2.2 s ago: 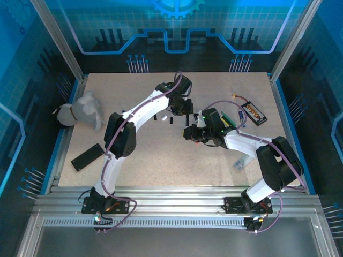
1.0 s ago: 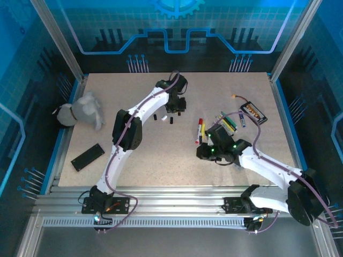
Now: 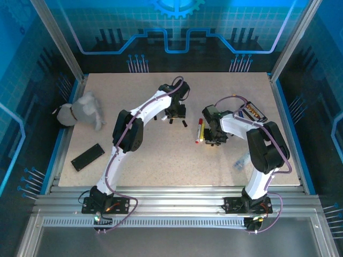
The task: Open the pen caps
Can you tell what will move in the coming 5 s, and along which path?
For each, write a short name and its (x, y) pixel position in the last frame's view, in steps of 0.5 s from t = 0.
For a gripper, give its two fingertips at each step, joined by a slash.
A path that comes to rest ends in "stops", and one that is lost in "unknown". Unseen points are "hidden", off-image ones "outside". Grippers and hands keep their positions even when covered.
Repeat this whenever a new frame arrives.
black pen cap: (185, 124) (194, 120) (196, 118) (195, 118) (196, 118) (195, 119) (195, 121) (193, 120) (182, 120) (178, 120) (178, 120)
robot's left gripper: (174, 118)/(181, 118) (174, 117)/(181, 117) (173, 116)/(180, 116) (169, 119)/(176, 118) (169, 118)/(176, 118) (169, 119)/(175, 119) (169, 119)/(176, 119) (169, 118)/(176, 118) (163, 116)/(171, 115) (162, 117)/(169, 116) (177, 115)/(185, 114)
robot's right gripper: (210, 143)/(213, 143) (214, 136)/(219, 136) (203, 118)/(209, 119) (195, 115)/(201, 115) (193, 114)/(199, 115) (191, 117)/(195, 117) (191, 121)/(196, 121) (192, 122)/(194, 122) (180, 119)/(182, 119) (175, 122)/(181, 122) (192, 122)/(199, 122)

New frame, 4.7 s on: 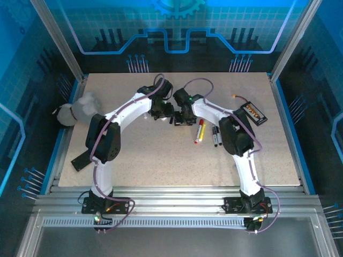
white marker with red end: (199, 132) (199, 132) (199, 132) (199, 132) (199, 132) (197, 132) (192, 129) (187, 124) (186, 124) (186, 125) (187, 127)
red pen cap: (202, 122) hidden (202, 122) (201, 122) (200, 122) (198, 121) (193, 119) (187, 114) (186, 113) (186, 114) (187, 116)
robot's left gripper: (163, 116)/(170, 116) (187, 116)/(195, 116) (195, 121)/(203, 121) (196, 121)/(202, 122) (195, 122)/(201, 122) (193, 122)/(198, 122) (189, 122)/(190, 122) (186, 116)/(186, 116) stops
robot's right gripper: (178, 124)/(184, 124) (199, 127)/(206, 128) (209, 128)/(216, 130) (211, 128)/(217, 130) (210, 128)/(216, 129) (209, 128)/(214, 130) (201, 129)/(206, 130) (185, 126)/(192, 130) (184, 128)/(185, 128) (184, 129)/(185, 129) (184, 131)/(185, 131)

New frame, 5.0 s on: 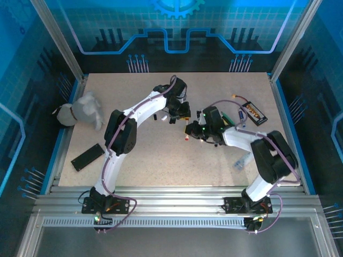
white marker with red end: (187, 127) (200, 143) (210, 133) (211, 134) (213, 135) stops
red pen cap: (187, 116) (188, 108) (176, 122) stops
yellow highlighter: (203, 131) (203, 131) (203, 131) (203, 131) (203, 131) (203, 131) (203, 131) (202, 131) (196, 131) (191, 130) (189, 128)
translucent yellow pen cap: hidden (204, 122) (204, 122) (204, 122) hidden hidden hidden hidden hidden (190, 121) (188, 119)
robot's left gripper: (186, 117)/(187, 116) (187, 108)/(188, 108) (176, 121)/(177, 121) (173, 119)/(179, 119) (173, 119)/(179, 119) (175, 114)/(181, 114) (179, 119)/(185, 119) (179, 118)/(185, 118) (180, 120)/(187, 118) (181, 120)/(190, 118) (184, 119)/(191, 118)
robot's right gripper: (184, 132)/(185, 132) (198, 146)/(199, 146) (209, 135)/(210, 136) (211, 138)/(212, 138) (212, 137)/(216, 137) (208, 134)/(213, 134) (200, 133)/(205, 134) (200, 133)/(203, 133) (198, 135)/(199, 135) (191, 132)/(192, 132) (189, 131)/(190, 131)

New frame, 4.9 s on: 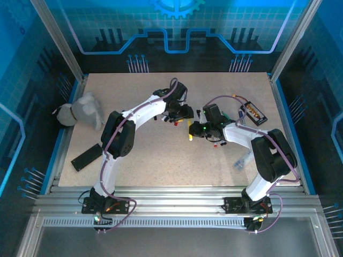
yellow highlighter: (190, 128) (188, 127) (188, 128) (188, 127) (188, 154) (202, 131) (206, 134) stops
translucent yellow pen cap: (189, 119) (186, 118) (187, 118) (186, 117) (187, 105) (185, 120) (181, 124) stops
robot's left gripper: (183, 120)/(191, 118) (186, 119)/(189, 118) (188, 118)/(188, 118) (187, 118)/(188, 118) (188, 105)/(189, 105) (184, 120)/(185, 120) (179, 124)/(181, 124) (177, 122)/(183, 122) (159, 104)/(178, 105) (124, 115)/(145, 119) (106, 124)/(125, 123)
robot's right gripper: (190, 131)/(191, 131) (188, 130)/(188, 130) (186, 131)/(190, 131) (186, 131)/(188, 131) (187, 157)/(189, 157) (202, 133)/(203, 133) (207, 137)/(209, 137) (207, 134)/(213, 134) (202, 120)/(222, 119) (206, 128)/(226, 124) (207, 121)/(227, 118)

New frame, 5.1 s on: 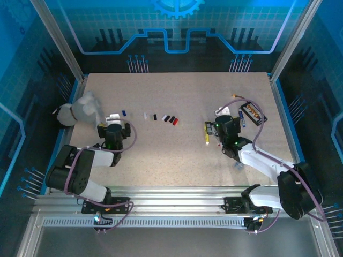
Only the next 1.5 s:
robot's right gripper: (212, 121)/(231, 118) (222, 124)/(241, 122) (226, 120)/(245, 119) (221, 120)/(239, 117)

